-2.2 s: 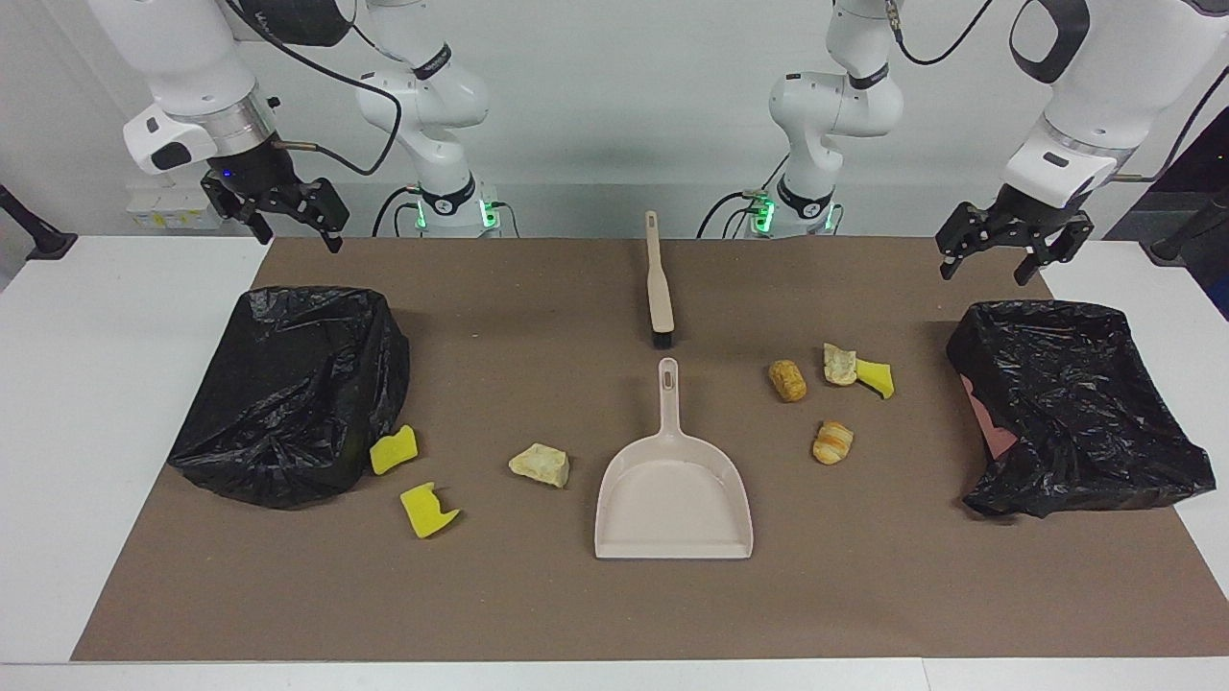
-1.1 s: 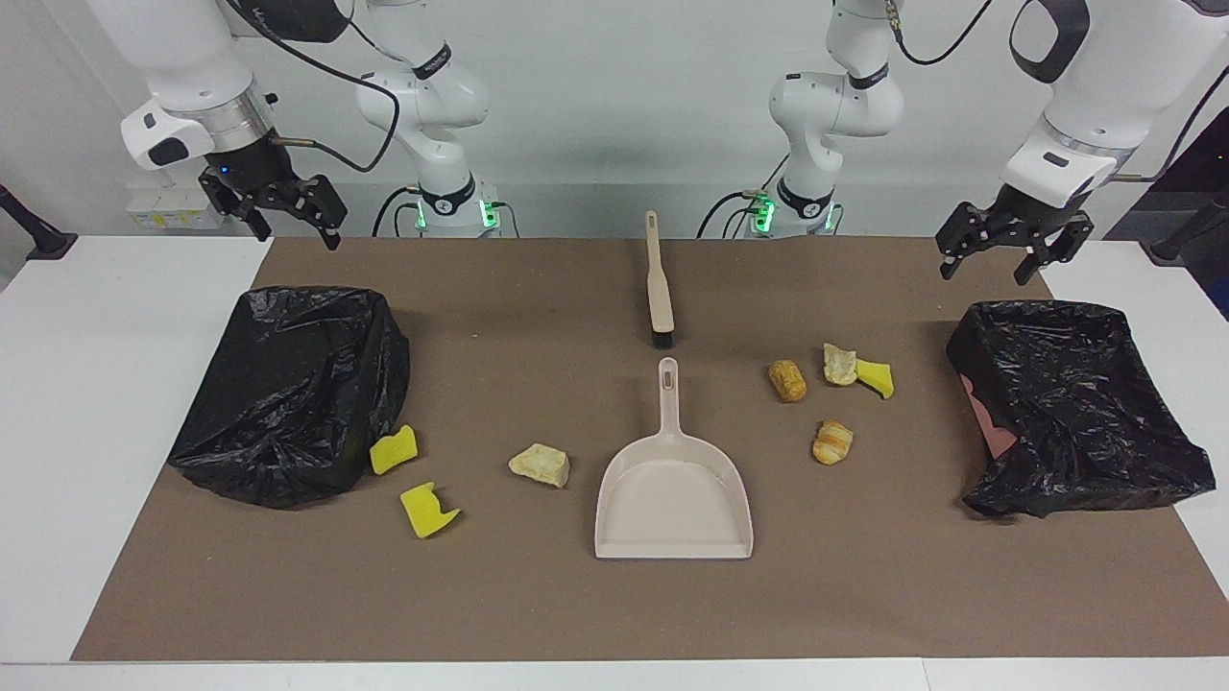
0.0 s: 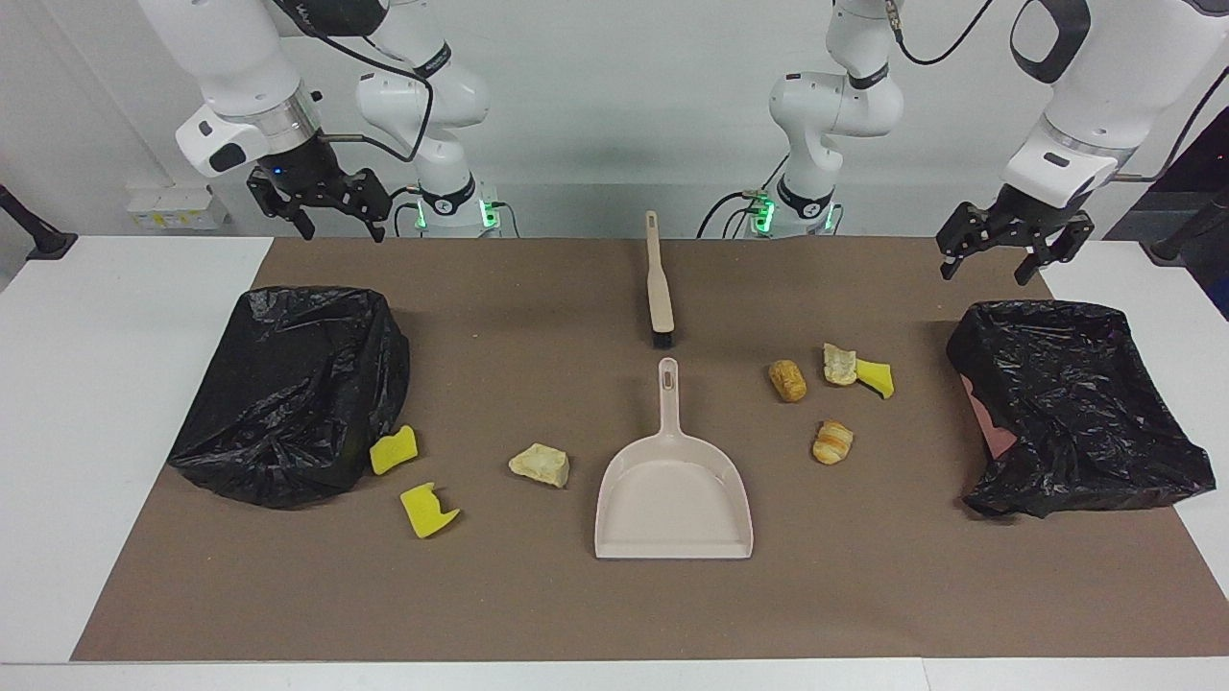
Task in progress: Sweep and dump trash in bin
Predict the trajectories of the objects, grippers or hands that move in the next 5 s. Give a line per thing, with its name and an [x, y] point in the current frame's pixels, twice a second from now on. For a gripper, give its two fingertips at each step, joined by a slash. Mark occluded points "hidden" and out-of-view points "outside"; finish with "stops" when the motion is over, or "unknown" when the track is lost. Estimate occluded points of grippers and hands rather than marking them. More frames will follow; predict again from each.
robot's left gripper: [951, 274]/[1019, 278] [926, 274]/[994, 281] [829, 276]/[890, 283] [757, 268]/[812, 275] [687, 271]/[736, 276] [683, 275]/[731, 280] [671, 276]/[718, 282] [647, 271]/[694, 276] [635, 260]/[678, 260] [649, 258]/[661, 257] [667, 268]/[679, 267]
robot's right gripper: [315, 237]/[380, 239] [370, 268]/[435, 268] [433, 327]/[496, 327] [490, 373]/[550, 377] [557, 396]/[614, 400] [608, 421]/[666, 424] [627, 425]/[683, 426] [628, 419]/[682, 418] [636, 411]/[684, 407] [650, 407]/[674, 405] [637, 408]/[655, 407]

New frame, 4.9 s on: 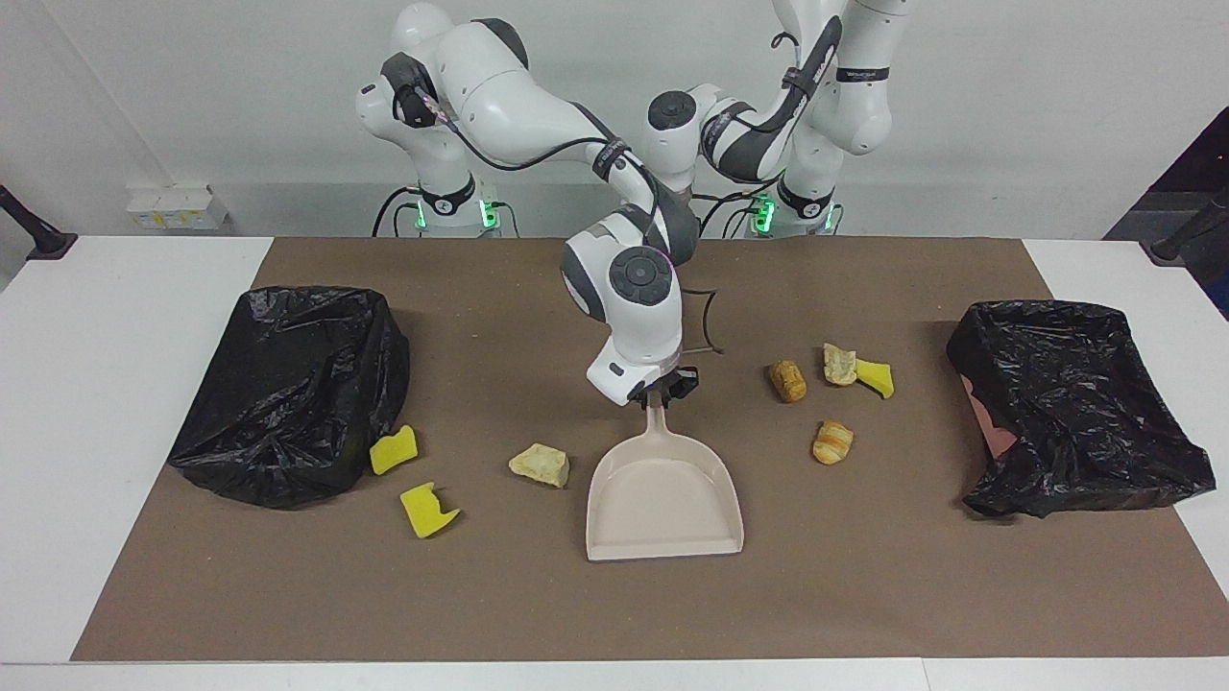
beige dustpan: [663, 488] [620, 490] [623, 462] [632, 424] [621, 380] [628, 366] [636, 355] [642, 350] [649, 352] stops
beige hand brush: hidden [722, 326] [836, 371] [937, 374] [954, 369] [901, 359] [826, 355] [762, 349] [722, 331] [749, 342] [844, 394]
brown bread nugget: [787, 380] [787, 380] [787, 380] [787, 380] [787, 380] [786, 380] [762, 384] [730, 389] [700, 387] [693, 390] [690, 393]
small pale crumpled chunk: [839, 365] [839, 365] [839, 365] [839, 365] [839, 365] [835, 365] [771, 363] [716, 363] [672, 366] [666, 373] [665, 374]
yellow-green sponge scrap: [874, 376] [874, 376] [874, 376] [874, 376] [874, 376] [869, 376] [800, 370] [739, 361] [655, 356] [643, 357] [643, 359]
robot's left gripper: [660, 263]/[672, 262] [698, 287]/[711, 286] [801, 325]/[815, 322] [898, 335]/[912, 332] [922, 332]/[936, 329] [875, 322]/[888, 318] [799, 320]/[811, 316] [737, 312]/[750, 311] [699, 289]/[711, 290] [723, 290]/[737, 290] [823, 340]/[838, 341]
robot's right gripper: [641, 407]/[659, 406] [613, 398]/[633, 398] [579, 374]/[598, 368] [557, 361]/[571, 349] [536, 348]/[544, 333] [551, 353]/[553, 338] [558, 347]/[559, 332] [568, 343]/[568, 328] [572, 347]/[572, 332] stops

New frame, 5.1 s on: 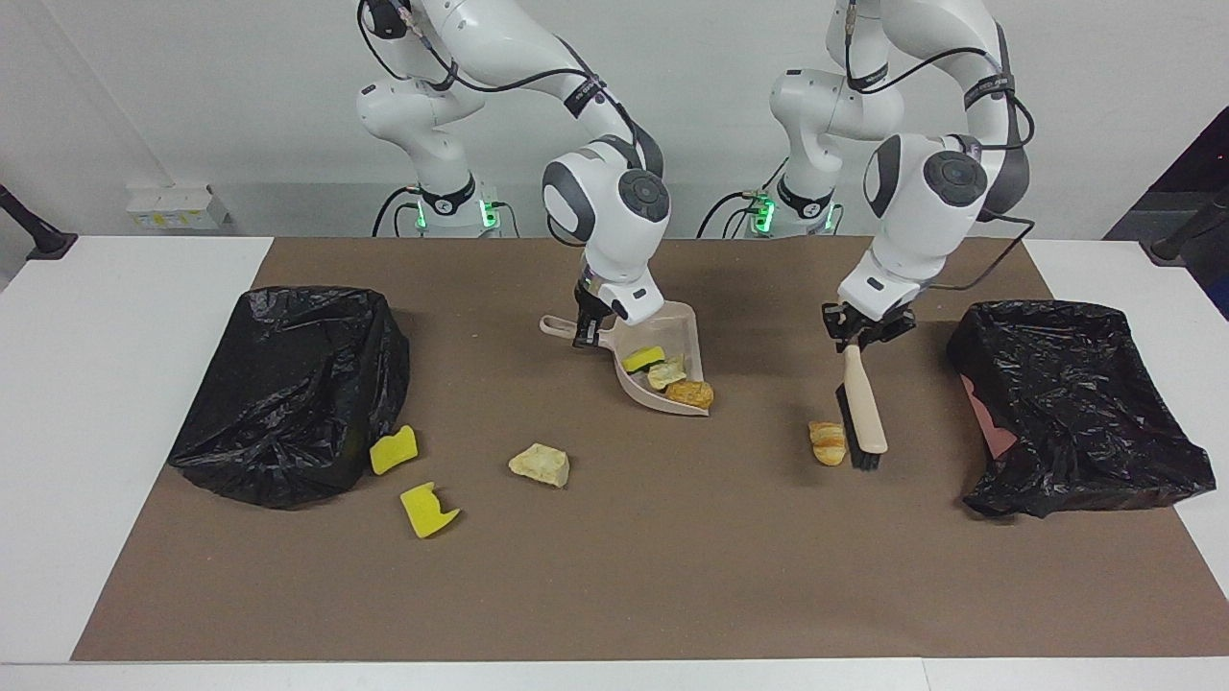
beige dustpan: [653, 353] [651, 353] [653, 353] [653, 353] [652, 354] [646, 358] [610, 354] [552, 347] [420, 341] [304, 332] [262, 340]
beige hand brush: [860, 403] [874, 413] [869, 411] [808, 386] [733, 352] [710, 332] [733, 330] [736, 325] [689, 298] [672, 286] [670, 286]
brown bread nugget: [689, 393] [687, 395] [686, 395] [685, 395] [679, 395] [663, 395] [631, 394] [577, 389] [445, 383] [322, 374] [272, 385]
small pale crumpled chunk: [664, 374] [664, 374] [664, 372] [664, 372] [658, 371] [635, 371] [599, 372] [541, 369] [407, 366] [287, 355] [241, 357]
yellow-green sponge scrap: [643, 359] [643, 359] [645, 357] [645, 357] [639, 355] [624, 351] [585, 350] [525, 345] [393, 341] [277, 330] [234, 331]
small golden croissant: [828, 443] [828, 443] [825, 442] [774, 410] [701, 372] [659, 354] [624, 350] [568, 343] [443, 335] [332, 326] [291, 335]
robot's left gripper: [840, 349]/[855, 350] [870, 367]/[885, 370] [859, 362]/[873, 365] [792, 328]/[804, 335] [719, 298]/[730, 304] [724, 290]/[737, 295] [739, 290]/[752, 292] [725, 282]/[738, 282] [670, 255]/[683, 255] [660, 250]/[672, 250] [655, 252]/[681, 252]
robot's right gripper: [578, 346]/[580, 332] [580, 339]/[583, 325] [580, 339]/[583, 325] [579, 339]/[582, 325] [574, 342]/[578, 328] [571, 345]/[573, 331] [539, 349]/[542, 334] [452, 350]/[454, 333] [322, 353]/[325, 335] [173, 333]/[180, 316] [111, 314]/[124, 297]

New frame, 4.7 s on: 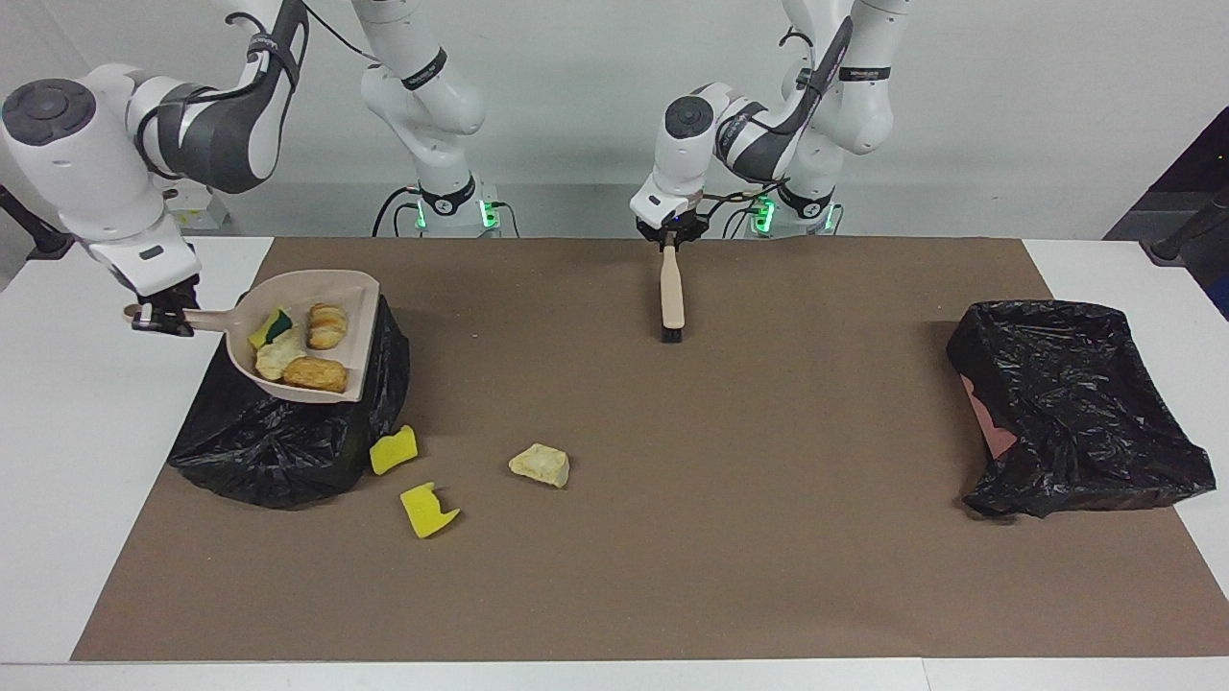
beige dustpan: [298, 332] [237, 345] [222, 332] [215, 292] [202, 282] [290, 305] [381, 354] [450, 392] [517, 416] [590, 441] [640, 471]
brown bread nugget: [315, 374] [242, 393] [228, 386] [294, 392] stops
small pale crumpled chunk: [280, 355] [212, 359] [211, 348] [278, 361] [278, 361] hidden hidden [278, 361] stops
yellow-green sponge scrap: [271, 330] [208, 332] [211, 324] [271, 346] [261, 349] hidden hidden [261, 349] stops
small golden croissant: [326, 326] [266, 341] [261, 334] [328, 338] stops
robot's left gripper: [660, 251]/[672, 251] [649, 255]/[689, 256] [688, 292]/[740, 294] [809, 291]/[873, 296] [918, 265]/[989, 269] [922, 272]/[994, 276] [940, 251]/[1010, 256] [976, 243]/[1049, 250] stops
robot's right gripper: [132, 326]/[141, 308] [111, 298]/[125, 283] [120, 251]/[137, 236] [102, 224]/[118, 210] [90, 209]/[106, 193] [177, 248]/[192, 233] [294, 293]/[309, 279] [409, 336]/[427, 327] [527, 342]/[546, 339] [622, 374]/[641, 374] [655, 405]/[674, 405]

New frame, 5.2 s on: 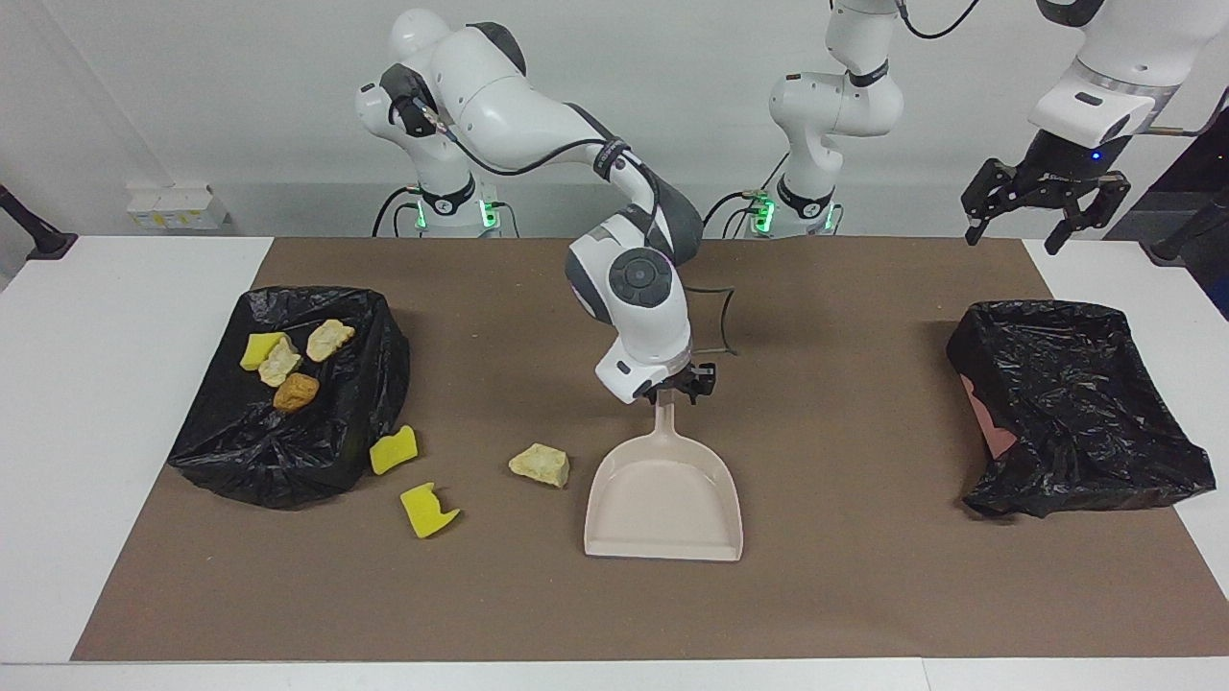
beige hand brush: hidden hidden [664, 280] [664, 280] [664, 280] [663, 280] [619, 289] [544, 308] [457, 354] [399, 373] [394, 386]
robot's left gripper: [976, 240]/[1050, 247] [976, 239]/[1049, 247] [966, 246]/[1042, 255] [854, 301]/[926, 310] [729, 343]/[793, 358] [641, 388]/[698, 400] [629, 408]/[683, 418] [625, 411]/[678, 420] [628, 413]/[682, 422] [638, 416]/[680, 422] [654, 413]/[673, 416]
robot's right gripper: [655, 400]/[692, 399] [652, 353]/[704, 350] [653, 287]/[702, 293] [647, 256]/[691, 260] [648, 244]/[678, 248] [659, 247]/[671, 248] [626, 246]/[638, 248] [550, 261]/[563, 263] [454, 308]/[468, 311] [402, 332]/[417, 335] [409, 356]/[423, 359]

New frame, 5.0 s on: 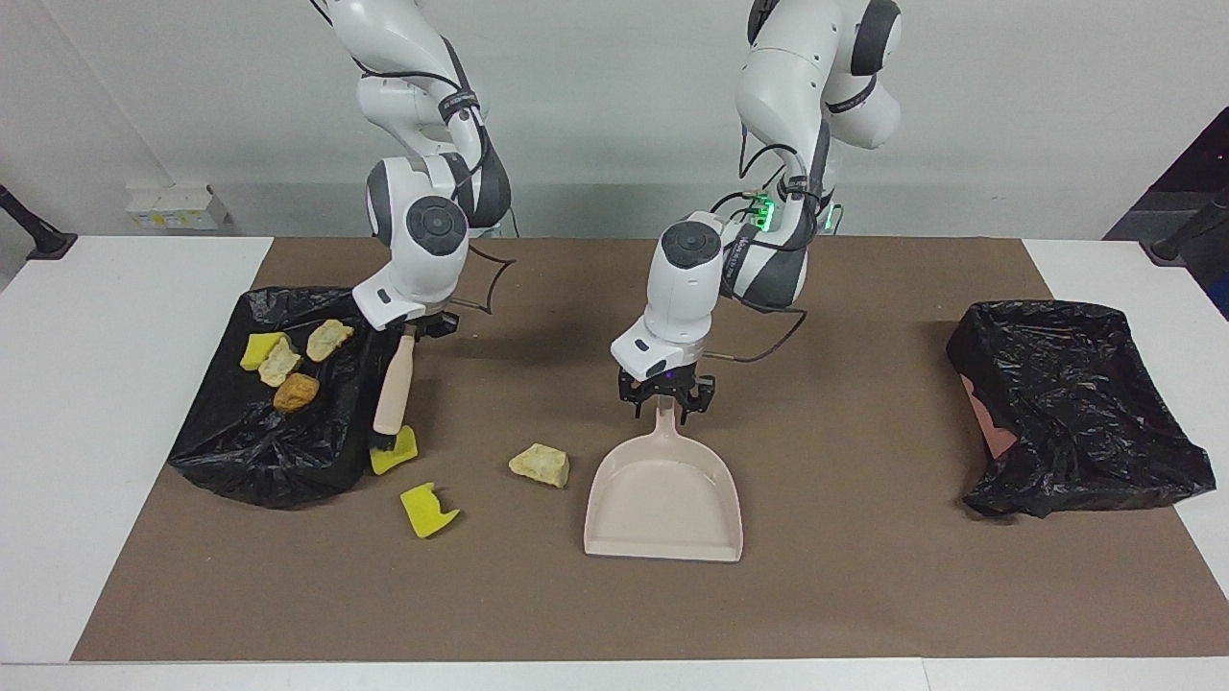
beige dustpan: [664, 488] [658, 485] [693, 478] [730, 469] [741, 451] [726, 441] [715, 434] [708, 429] stops
beige hand brush: [394, 386] [461, 401] [462, 403] [404, 439] [403, 465] [434, 460] [485, 449] [563, 433] [634, 418] [658, 411] [636, 411]
rounded yellow sponge scrap: [394, 449] [470, 451] [482, 445] [482, 445] [482, 445] [482, 445] [516, 435] [587, 418] [659, 403] [699, 393] [699, 393]
pointed yellow sponge scrap: [426, 511] [426, 511] [426, 511] [426, 511] [437, 509] [461, 504] [514, 491] [597, 473] [666, 465] [698, 462] [697, 461]
large pale crumpled chunk: [540, 464] [540, 464] [540, 464] [540, 464] [540, 464] [540, 464] [559, 457] [610, 441] [676, 431] [712, 427] [710, 426]
robot's left gripper: [654, 413]/[673, 416] [677, 398]/[696, 404] [745, 400]/[762, 410] [811, 409]/[825, 423] [809, 410]/[819, 426] [791, 403]/[799, 418] [784, 399]/[792, 415] stops
robot's right gripper: [410, 356]/[424, 359] [476, 346]/[490, 347] [426, 353]/[442, 354] [374, 397]/[390, 398] [390, 409]/[406, 409] [437, 402]/[452, 402] [485, 395]/[500, 393] [547, 389]/[561, 387] [630, 369]/[643, 366] [635, 366]/[649, 363] [585, 320]/[599, 318]

